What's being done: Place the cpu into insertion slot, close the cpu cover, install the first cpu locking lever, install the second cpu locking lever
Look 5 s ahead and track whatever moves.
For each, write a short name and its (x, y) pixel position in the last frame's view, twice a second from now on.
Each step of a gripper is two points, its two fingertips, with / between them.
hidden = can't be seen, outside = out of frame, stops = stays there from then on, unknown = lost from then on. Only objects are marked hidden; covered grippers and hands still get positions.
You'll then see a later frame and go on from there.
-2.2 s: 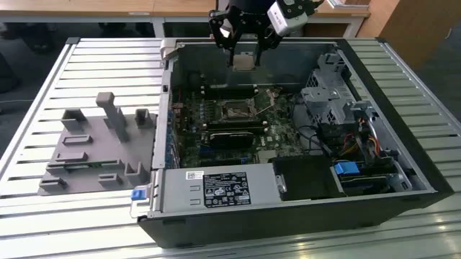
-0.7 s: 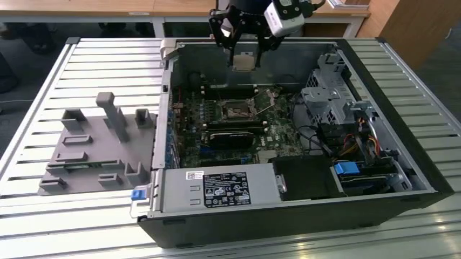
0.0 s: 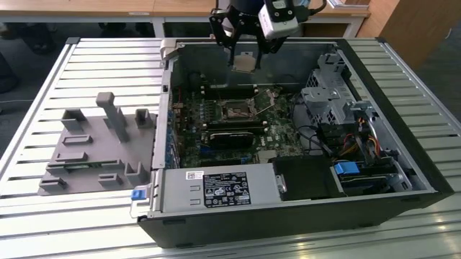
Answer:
silver square CPU: (244, 64) (244, 65) (244, 66) (244, 67) (245, 69) (245, 70) (245, 71) (245, 73) (245, 75) stops
gripper: (254, 73)/(233, 69) (255, 74)/(234, 70) (255, 76)/(235, 70) (255, 78)/(236, 71) (256, 79)/(237, 71) (256, 81)/(238, 72) (256, 83)/(239, 73) (255, 84)/(240, 74) (255, 87)/(241, 75) (255, 89)/(242, 76) (254, 91)/(243, 78)

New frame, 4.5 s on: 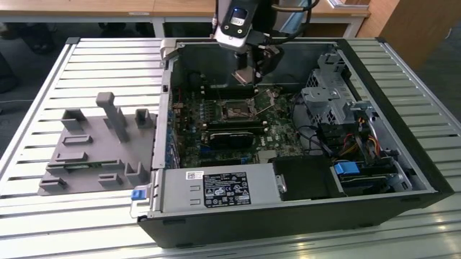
silver square CPU: (245, 76) (245, 78) (245, 80) (244, 82) (244, 83) stops
gripper: (255, 89)/(242, 76) (254, 91)/(243, 78) (254, 93)/(244, 80) (253, 95)/(244, 81) (252, 96)/(244, 83) (250, 96)/(243, 82) (250, 96)/(243, 83) (249, 98)/(244, 84) stops

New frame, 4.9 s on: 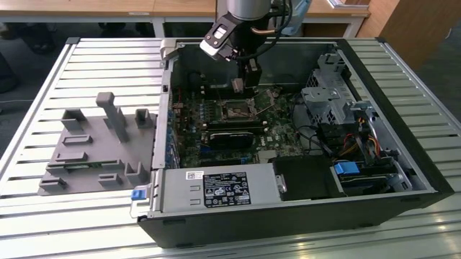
silver square CPU: (242, 85) (242, 87) (241, 88) (241, 90) (240, 91) (240, 94) (239, 95) (239, 97) (238, 99) stops
gripper: (246, 98)/(242, 85) (246, 99)/(242, 86) (245, 101)/(241, 88) (244, 103)/(241, 90) (243, 105)/(240, 92) (243, 107)/(240, 94) (242, 109)/(239, 96) (242, 110)/(239, 97) (241, 112)/(238, 99) stops

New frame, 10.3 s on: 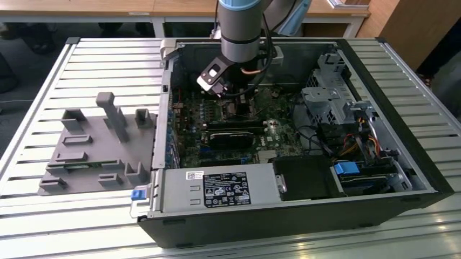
gripper: (239, 121)/(237, 109) (239, 121)/(237, 109) (239, 122)/(237, 107) (239, 122)/(237, 107) (240, 121)/(237, 106) (240, 119)/(237, 105) (239, 116)/(238, 108) (239, 113)/(238, 110) stops

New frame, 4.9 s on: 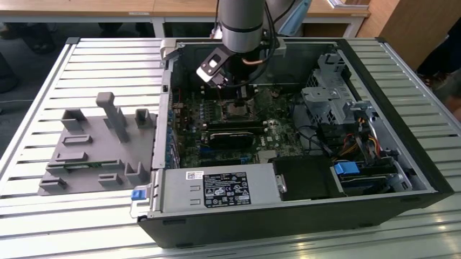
gripper: (239, 110)/(239, 110) (239, 109)/(239, 109) (239, 108)/(239, 108) (239, 107)/(239, 107) (239, 104)/(239, 104) (240, 101)/(240, 101) (240, 100)/(240, 100) (240, 102)/(240, 102) (245, 103)/(245, 102) (249, 102)/(249, 101) (251, 100)/(251, 100)

